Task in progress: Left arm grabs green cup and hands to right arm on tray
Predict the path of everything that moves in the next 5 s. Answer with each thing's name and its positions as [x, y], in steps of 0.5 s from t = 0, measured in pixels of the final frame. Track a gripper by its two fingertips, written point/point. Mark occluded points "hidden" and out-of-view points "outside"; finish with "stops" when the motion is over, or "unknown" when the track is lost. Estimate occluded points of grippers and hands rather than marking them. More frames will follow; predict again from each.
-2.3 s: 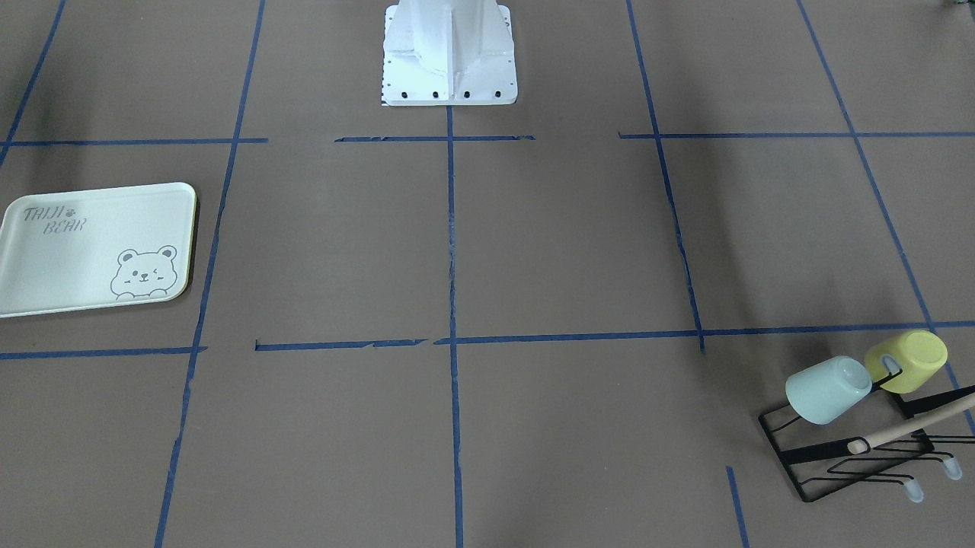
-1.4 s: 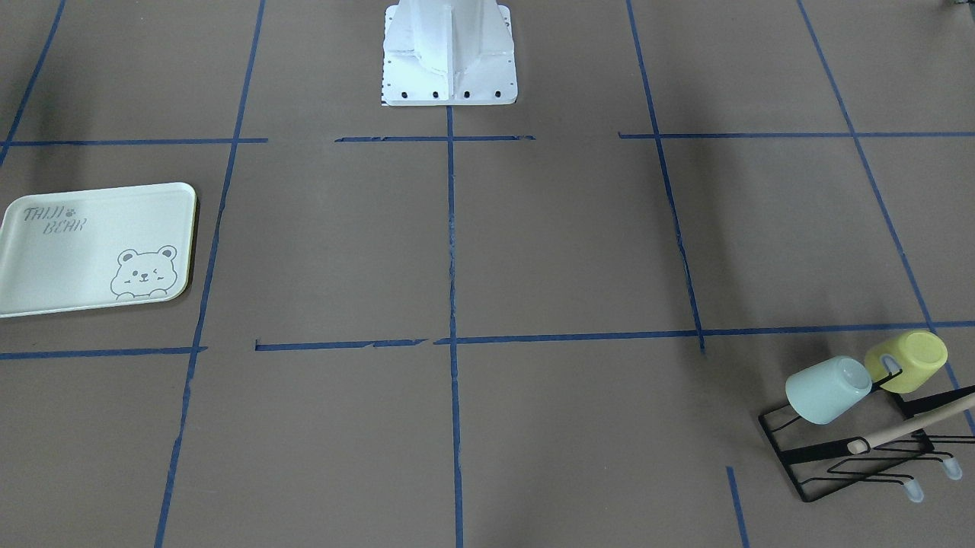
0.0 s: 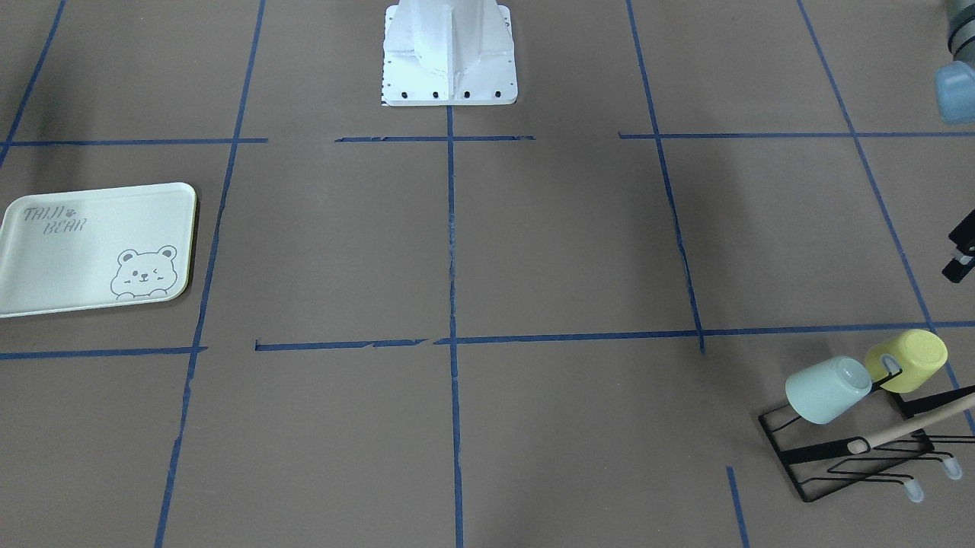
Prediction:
robot's left gripper: outside/[952, 279] [938, 336]/[879, 339] [893, 362]/[837, 369] [882, 367]/[827, 375] [879, 370]/[824, 379] [869, 372]/[814, 380] [867, 374]/[812, 383] [862, 378]/[807, 387] [860, 385]/[805, 394] stops

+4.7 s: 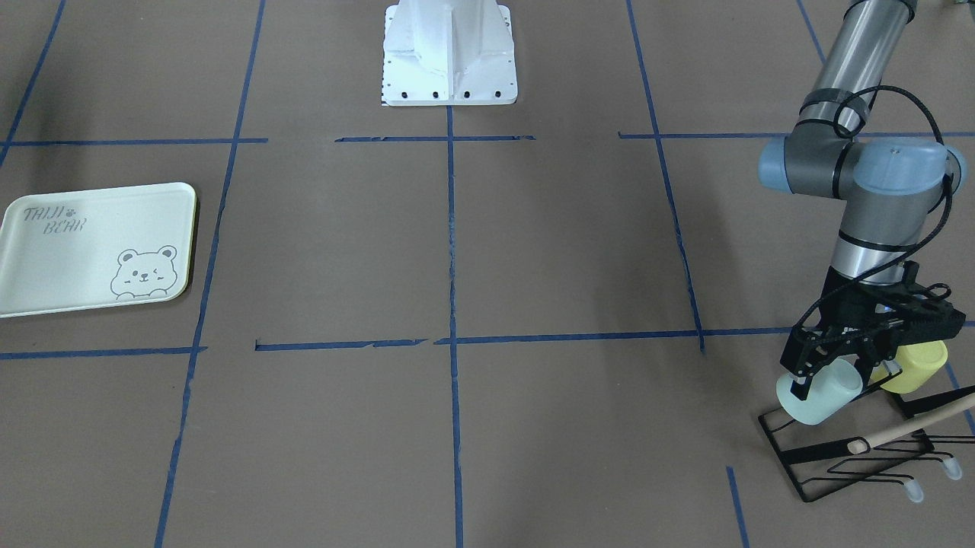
pale green cup: [820, 390] [822, 389] [824, 387] [826, 387] [826, 387] [825, 387] [832, 379] [839, 371] [852, 355] [875, 317] [802, 308]
robot's left gripper: [855, 388]/[799, 396] [856, 387]/[801, 395] [858, 387]/[802, 395] [860, 387]/[801, 393] [863, 388]/[802, 392] [859, 390]/[804, 393] [854, 393]/[811, 396] [858, 389]/[814, 390] [884, 356]/[838, 358] [916, 318]/[867, 322] [836, 310]/[795, 315]

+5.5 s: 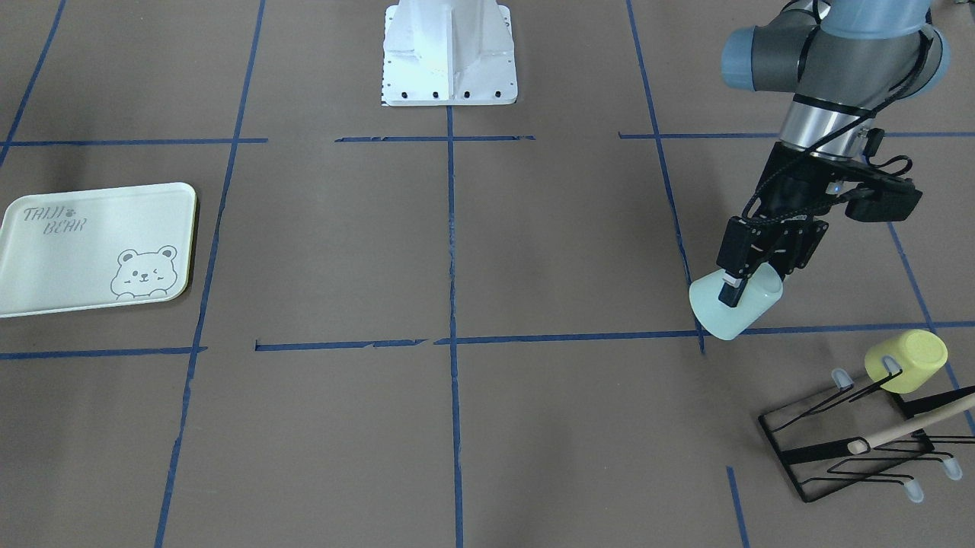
pale green cup: [736, 300] [652, 269] [595, 225] [543, 178] [490, 132] [476, 121] [464, 110] [459, 108] [455, 106] stops
robot's left gripper: [762, 299]/[728, 303] [679, 273]/[653, 273] [591, 226]/[574, 221] [534, 179]/[521, 165] [504, 147]/[492, 128] [484, 132]/[474, 111] [475, 129]/[466, 109] [472, 131]/[463, 112] [465, 125]/[455, 106] stops
robot's right gripper: outside [66, 207]/[23, 228] [171, 159]/[152, 195] [277, 80]/[282, 133] [351, 41]/[363, 97] [395, 64]/[403, 114] [418, 70]/[424, 120] [422, 65]/[429, 117] [422, 67]/[430, 117] [423, 68]/[431, 117] [431, 78]/[436, 112]

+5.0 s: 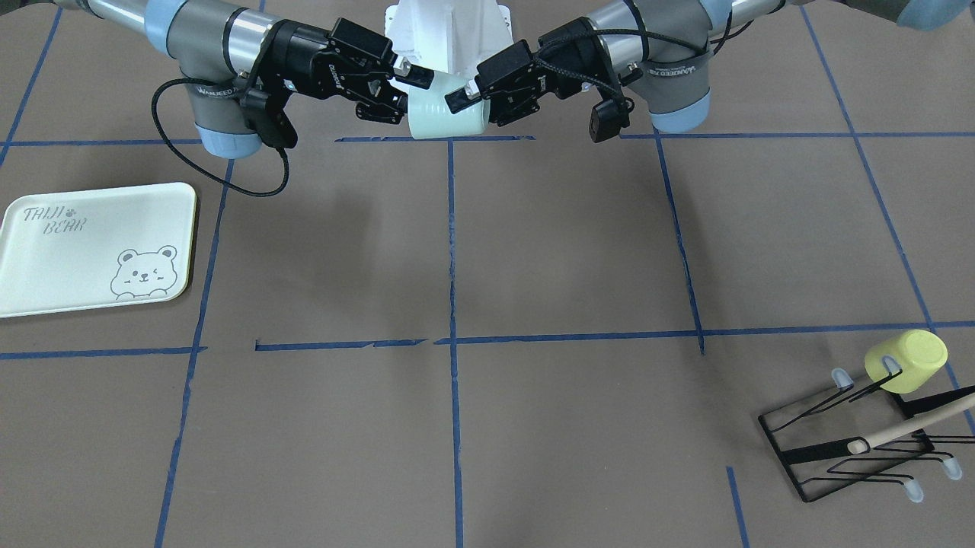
pale green cup: [448, 105] [448, 106] [448, 106] [448, 107] [449, 109] [449, 109] [448, 107] [447, 105] [433, 136] [343, 172] [250, 209]
robot's left gripper: [460, 124]/[450, 105] [460, 124]/[450, 105] [460, 124]/[450, 105] [461, 127]/[451, 109] [461, 128]/[451, 109] [462, 128]/[452, 110] [472, 136]/[457, 110] [481, 151]/[466, 126] [523, 219]/[501, 202] [625, 278]/[584, 272] [795, 294]/[742, 289]
robot's right gripper: [431, 78]/[436, 112] [435, 86]/[438, 109] [435, 87]/[438, 109] [438, 84]/[440, 107] [440, 84]/[442, 104] [441, 87]/[443, 100] [441, 90]/[442, 92] [441, 88]/[441, 90] [430, 117]/[430, 119] [381, 208]/[380, 209] [291, 245]/[289, 246]

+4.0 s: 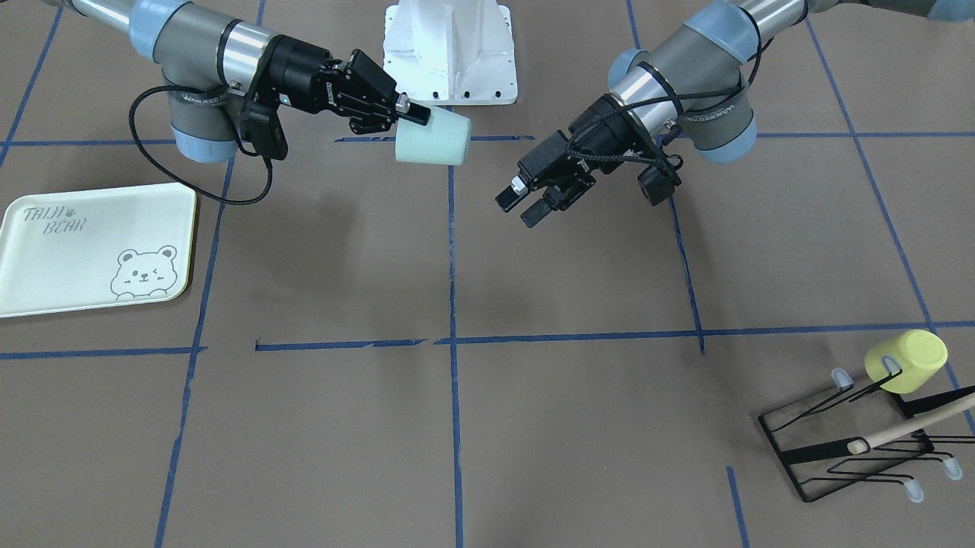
pale green cup: [433, 137] [339, 174] [246, 210] [157, 241] [101, 231] [44, 221] [29, 222] [48, 232] [55, 234] [63, 237] [69, 239]
robot's left gripper: [525, 222]/[502, 206] [631, 280]/[589, 274] [802, 294]/[748, 288] outside/[905, 257] outside outside outside stops
robot's right gripper: [429, 121]/[429, 122] [378, 211]/[377, 211] [287, 245]/[285, 246] [178, 229]/[175, 229] [82, 208]/[80, 208] [37, 198]/[34, 199] [33, 217]/[30, 217] [74, 228]/[72, 228] [90, 239]/[86, 240] [115, 241]/[72, 246] [71, 222]/[8, 233]

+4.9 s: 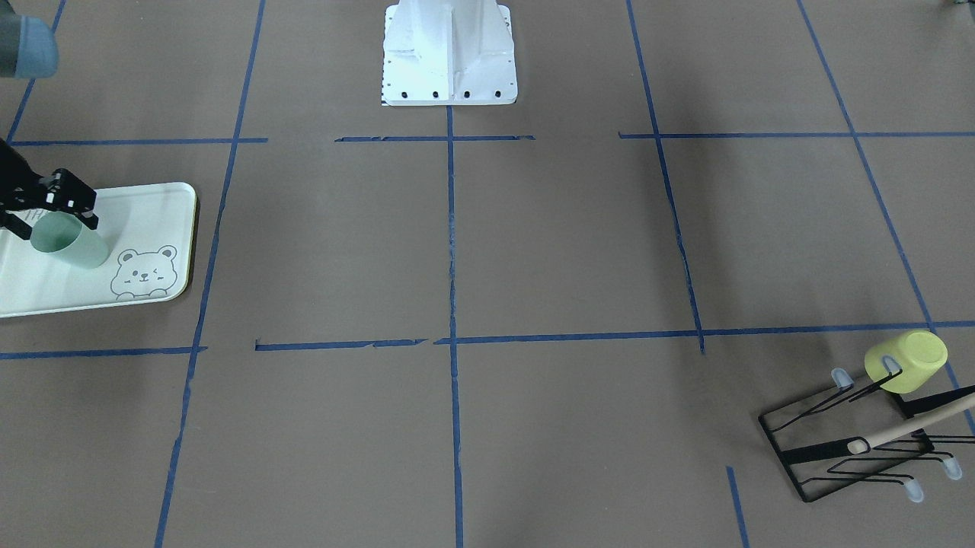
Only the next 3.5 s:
robot's right gripper: [93, 227]/[32, 237] outside outside outside outside outside outside outside

